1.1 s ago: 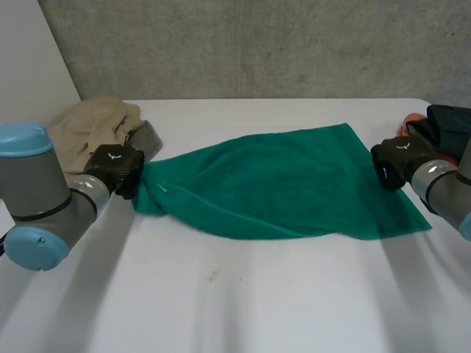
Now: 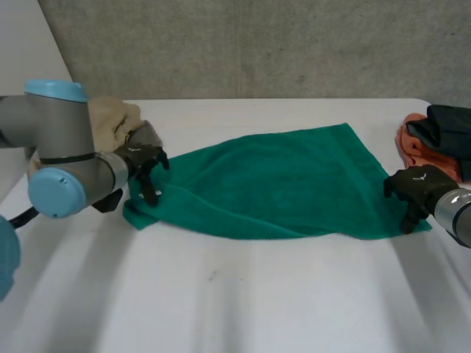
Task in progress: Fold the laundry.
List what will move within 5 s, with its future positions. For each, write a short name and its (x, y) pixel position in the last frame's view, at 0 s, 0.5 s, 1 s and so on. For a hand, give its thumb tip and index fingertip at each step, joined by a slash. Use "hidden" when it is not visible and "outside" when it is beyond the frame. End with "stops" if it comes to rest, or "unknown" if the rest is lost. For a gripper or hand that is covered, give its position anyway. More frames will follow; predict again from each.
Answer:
green towel: (281, 185) (281, 183) (279, 180) (270, 173) (267, 175) (302, 209) (292, 203) (272, 188) (251, 173) (241, 177) (253, 188)
left black-gloved robot hand: (153, 203)/(166, 168) (155, 188)/(165, 166) (154, 169)/(162, 158) (140, 135)/(148, 129) (130, 137)/(140, 127) (176, 189)/(197, 144) (179, 194)/(197, 153) (170, 187)/(184, 159) (161, 180)/(171, 165) (141, 203)/(155, 178) (120, 180)/(130, 166)
right black-gloved robot hand: (405, 230)/(387, 195) (405, 228)/(388, 193) (387, 228)/(373, 188) (336, 221)/(330, 170) (408, 170)/(402, 158) (415, 152)/(405, 145) (398, 157)/(388, 149) (376, 168)/(367, 157) (353, 179)/(345, 166) (352, 189)/(343, 174) (381, 182)/(371, 170)

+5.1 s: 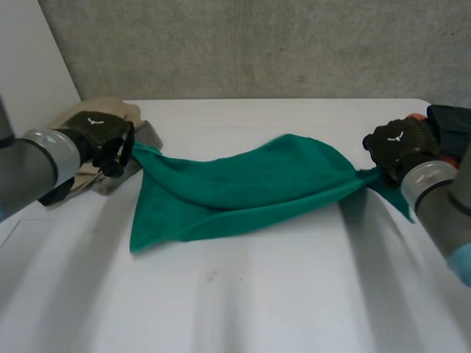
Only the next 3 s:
green towel: (256, 190) (255, 197) (255, 201) (258, 188) (262, 176) (266, 133) (269, 82)
left black-gloved robot hand: (116, 173)/(124, 162) (136, 225)/(149, 201) (150, 255)/(166, 222) (137, 199)/(151, 177) (124, 144)/(135, 131) (118, 107)/(127, 98) (118, 89)/(125, 79)
right black-gloved robot hand: (389, 180)/(378, 168) (378, 194)/(368, 179) (372, 199)/(362, 182) (386, 167)/(376, 153) (401, 135)/(391, 123) (405, 113)/(396, 100) (403, 100)/(396, 85)

